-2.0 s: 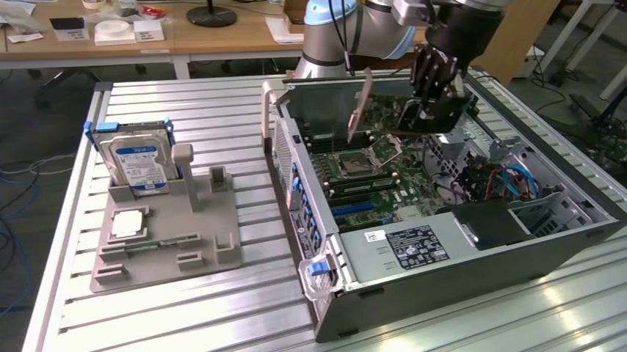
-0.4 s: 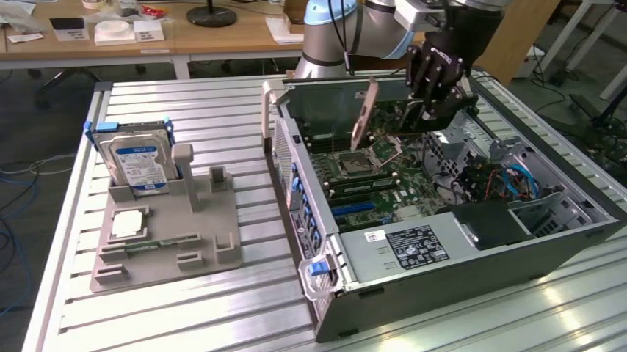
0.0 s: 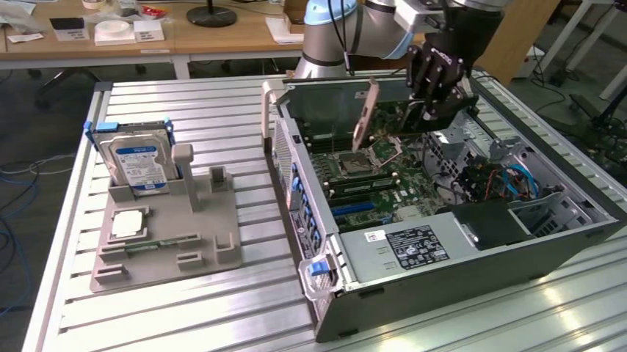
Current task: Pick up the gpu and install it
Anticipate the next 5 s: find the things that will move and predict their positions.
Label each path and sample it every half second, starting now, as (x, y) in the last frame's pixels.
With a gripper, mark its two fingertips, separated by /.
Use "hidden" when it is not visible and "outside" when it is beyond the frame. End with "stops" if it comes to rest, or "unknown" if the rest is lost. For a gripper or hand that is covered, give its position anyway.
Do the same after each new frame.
graphics card: (406, 115) (406, 116) (406, 116) (406, 116) (405, 117) (403, 119) (401, 122) (398, 125) (395, 128) (391, 131) (386, 135)
gripper: (412, 121)/(418, 129) (413, 121)/(419, 129) (413, 121)/(419, 129) (413, 121)/(419, 129) (412, 123)/(418, 130) (411, 125)/(416, 132) (408, 129)/(414, 137) (405, 133)/(410, 141) (404, 134)/(409, 142) (399, 137)/(404, 144) (392, 140)/(396, 148)

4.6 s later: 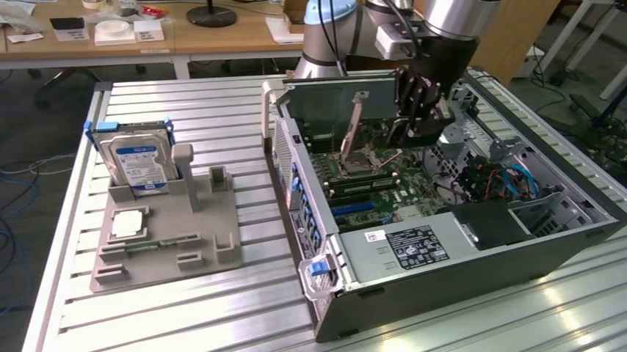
graphics card: (391, 132) (385, 136) (381, 140) (380, 143) (380, 143) (379, 144) (378, 145) (377, 148) (375, 150) (372, 154) (371, 158)
gripper: (397, 137)/(402, 145) (392, 140)/(396, 148) (391, 143)/(396, 151) (390, 145)/(395, 153) (390, 145)/(395, 153) (390, 146)/(394, 154) (388, 147)/(392, 155) (387, 149)/(392, 158) (384, 151)/(388, 159) (384, 156)/(388, 165) (383, 162)/(387, 170)

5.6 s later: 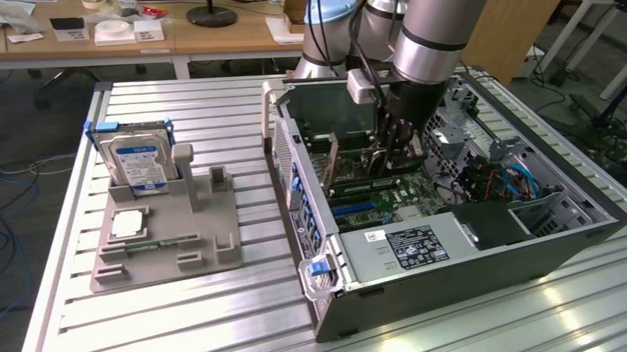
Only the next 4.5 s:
graphics card: (368, 164) (366, 169) (364, 174) (362, 178) (361, 182) (359, 186) (358, 190) (356, 194) stops
gripper: (380, 167)/(384, 175) (377, 171)/(381, 179) (376, 176)/(380, 185) (372, 180)/(376, 189) (370, 184)/(374, 193) (368, 188)/(372, 197) (365, 191)/(369, 199) (364, 194)/(367, 203) stops

